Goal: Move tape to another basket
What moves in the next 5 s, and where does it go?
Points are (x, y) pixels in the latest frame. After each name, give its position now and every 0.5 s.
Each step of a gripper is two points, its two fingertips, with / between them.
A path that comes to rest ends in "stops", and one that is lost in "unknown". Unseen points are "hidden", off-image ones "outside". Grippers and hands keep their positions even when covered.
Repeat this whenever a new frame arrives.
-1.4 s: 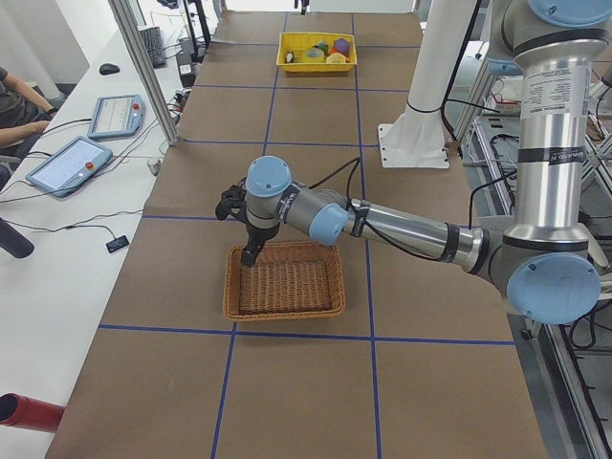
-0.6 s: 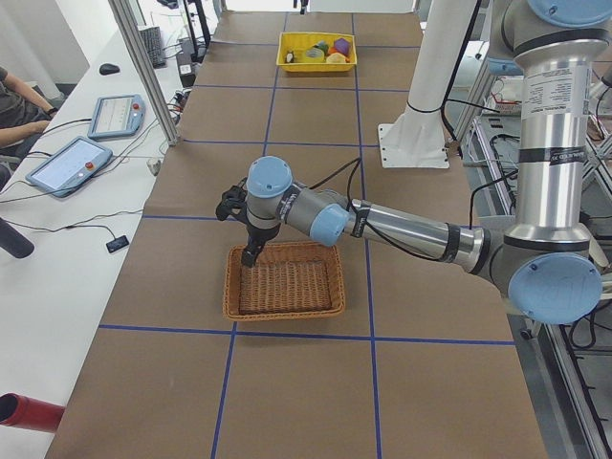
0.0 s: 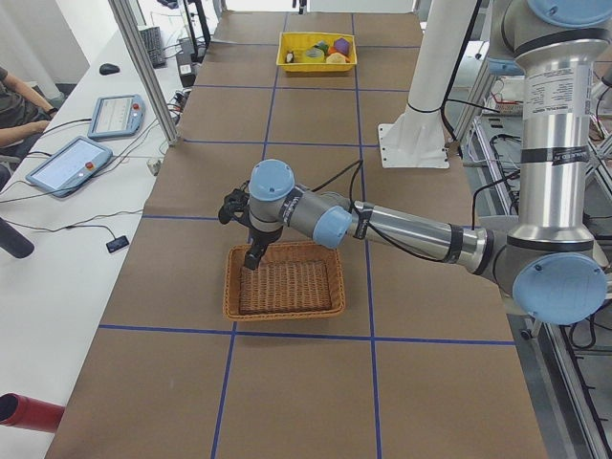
yellow tape roll: (313, 55) (313, 55) (313, 55) (313, 55) (313, 55) (313, 55) (305, 54) (297, 53) (292, 51) (298, 47) (298, 40)
robot's left gripper: (254, 265)/(270, 238) (256, 269)/(270, 241) (251, 276)/(264, 249) (252, 283)/(265, 255) (253, 282)/(265, 254) (253, 281)/(265, 253) (253, 281)/(265, 253) (252, 274)/(262, 246) (252, 239)/(257, 210) (257, 196)/(257, 167) (268, 168)/(266, 140)
robot's right gripper: (298, 20)/(292, 15) (298, 20)/(292, 15) (295, 24)/(291, 18) (299, 42)/(294, 35) (306, 55)/(301, 49) (307, 62)/(302, 55) (306, 62)/(304, 60) (298, 51)/(297, 50) (286, 56)/(286, 55) (294, 56)/(294, 56) (305, 47)/(304, 49)

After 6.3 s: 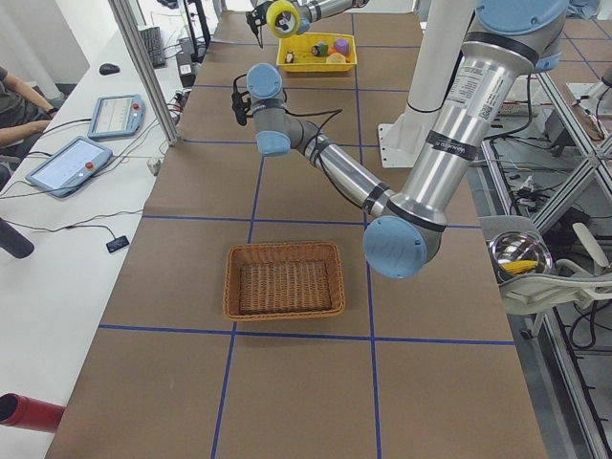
yellow tape roll: (283, 18) (273, 32) (272, 44) (276, 54) (281, 64) (285, 70) (289, 71) (293, 72) (295, 76) (295, 84) (295, 92)
robot's left gripper: (278, 131)/(273, 104) (285, 109)/(277, 82) (283, 95)/(272, 70) (282, 85)/(268, 61) (291, 77)/(277, 54) (293, 74)/(280, 53) (292, 73)/(280, 53) (290, 68)/(283, 57) (289, 65)/(286, 59) (292, 71)/(289, 66) (291, 84)/(289, 78)
robot's right gripper: (284, 32)/(285, 37) (272, 45)/(274, 50) (270, 58)/(272, 63) (278, 69)/(280, 75) (283, 77)/(285, 82) (286, 81)/(288, 87) (290, 85)/(292, 90) (292, 86)/(294, 91) (288, 76)/(295, 94) (292, 70)/(300, 91) (291, 61)/(296, 80)

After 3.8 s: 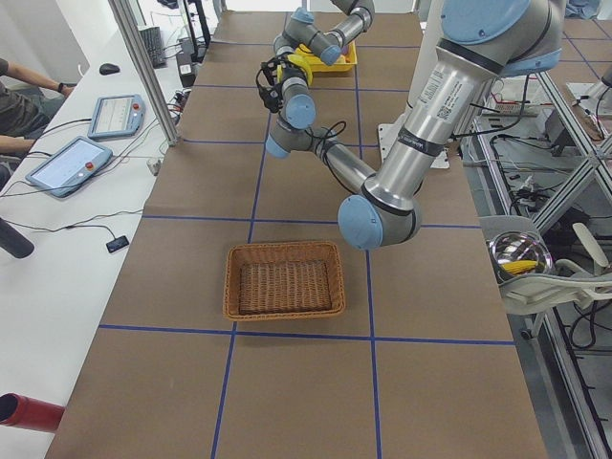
yellow tape roll: (295, 73) (295, 80) (295, 88) (291, 106) (284, 130) (277, 148) (271, 166) (276, 194) (281, 224) (285, 251) (286, 272)
robot's left gripper: (288, 65)/(285, 60) (291, 67)/(288, 62) (292, 75)/(289, 69) (289, 98)/(288, 92) (284, 125)/(283, 119) (277, 145)/(276, 139) (270, 154)/(270, 148) (275, 183)/(274, 176) (282, 210)/(280, 204) (283, 238)/(282, 231) (284, 258)/(283, 251)
robot's right gripper: (290, 82)/(294, 92) (289, 72)/(298, 94) (292, 65)/(300, 86) (289, 54)/(290, 73) (280, 42)/(279, 57) (275, 39)/(280, 50) (275, 42)/(285, 48) (281, 34)/(286, 34) (281, 32)/(284, 29) (282, 30)/(282, 26) (281, 28)/(280, 23)

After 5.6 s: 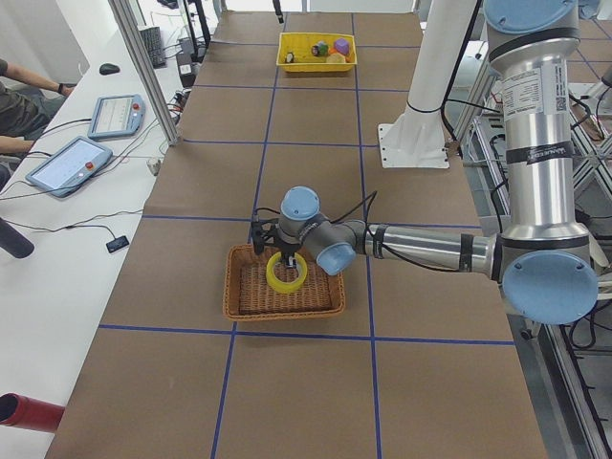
robot's left gripper: (283, 261)/(283, 255) (288, 269)/(288, 263) (290, 269)/(290, 263) (289, 271)/(289, 265) (290, 277)/(288, 255) (289, 260)/(289, 234) (279, 255)/(286, 231) (279, 253)/(288, 228) (281, 258)/(289, 232) (278, 252)/(286, 227) (275, 247)/(284, 222)
robot's right gripper: (280, 28)/(279, 23) (280, 29)/(279, 23) (280, 29)/(279, 24) (280, 29)/(279, 24) (280, 29)/(279, 24) (279, 27)/(278, 22) (285, 22)/(282, 14) (295, 24)/(291, 15) stops

